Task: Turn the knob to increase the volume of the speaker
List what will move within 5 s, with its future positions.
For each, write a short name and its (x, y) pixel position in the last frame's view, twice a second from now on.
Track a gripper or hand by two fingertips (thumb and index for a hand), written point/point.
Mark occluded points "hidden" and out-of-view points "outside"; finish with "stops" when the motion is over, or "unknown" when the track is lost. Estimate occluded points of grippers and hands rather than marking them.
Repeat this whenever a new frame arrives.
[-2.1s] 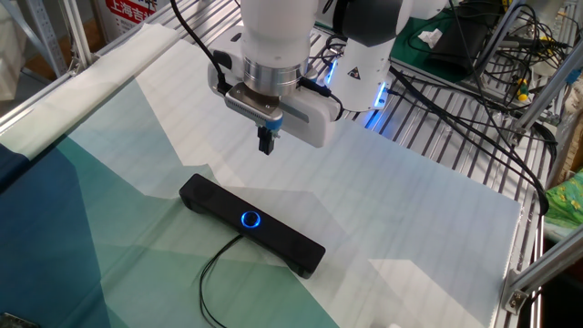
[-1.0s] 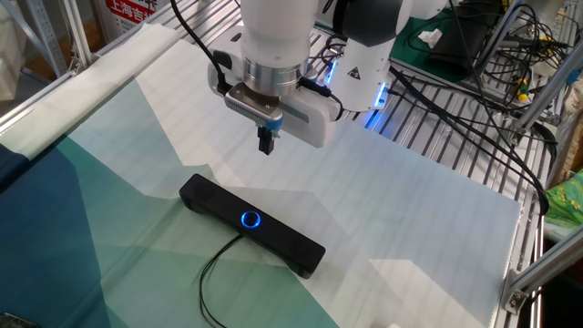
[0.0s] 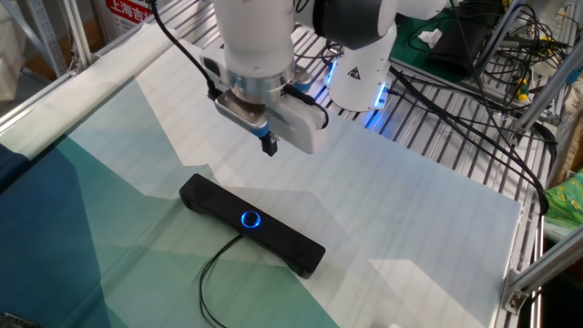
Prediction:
black speaker with blue-lit knob: (252, 225) (252, 225) (252, 225) (252, 225) (252, 224) (256, 214) (278, 185) (276, 188) stops
human hand: outside outside outside outside (366, 294)/(360, 260) (306, 257)/(308, 219) (324, 223)/(328, 189) outside outside outside outside
gripper: (270, 152)/(270, 152) (269, 159)/(269, 159) (266, 167)/(266, 167) (262, 176)/(262, 176) (259, 181)/(259, 181) (258, 181)/(258, 181) (259, 180)/(259, 180) (259, 180)/(259, 180) (260, 179)/(260, 179) (264, 176)/(264, 176) (268, 172)/(268, 172)

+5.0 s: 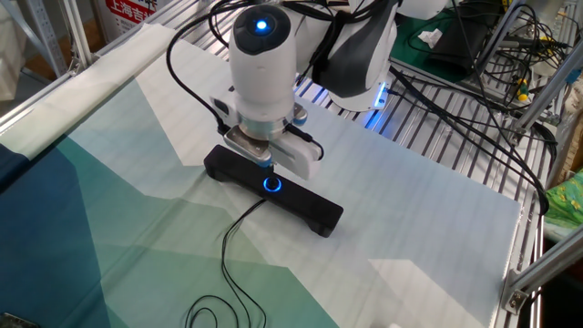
gripper: (268, 173)/(268, 173) (273, 175)/(273, 175) (277, 175)/(277, 175) (276, 175)/(276, 175) (276, 175)/(276, 175) (282, 170)/(282, 170) (281, 167)/(281, 167) (278, 171)/(278, 171) (276, 176)/(276, 176) stops

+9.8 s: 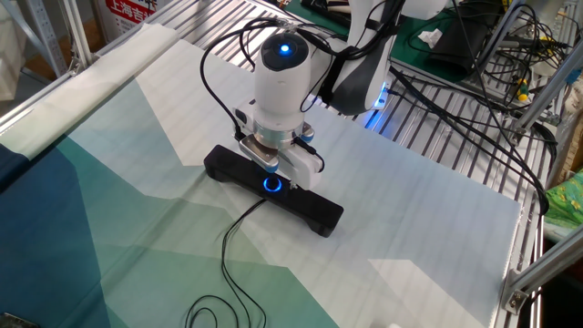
gripper: (274, 184)/(274, 184) (260, 174)/(288, 197) (261, 177)/(289, 199) (261, 176)/(290, 198) (261, 176)/(290, 198) (261, 176)/(290, 198) (272, 185)/(278, 190) stops

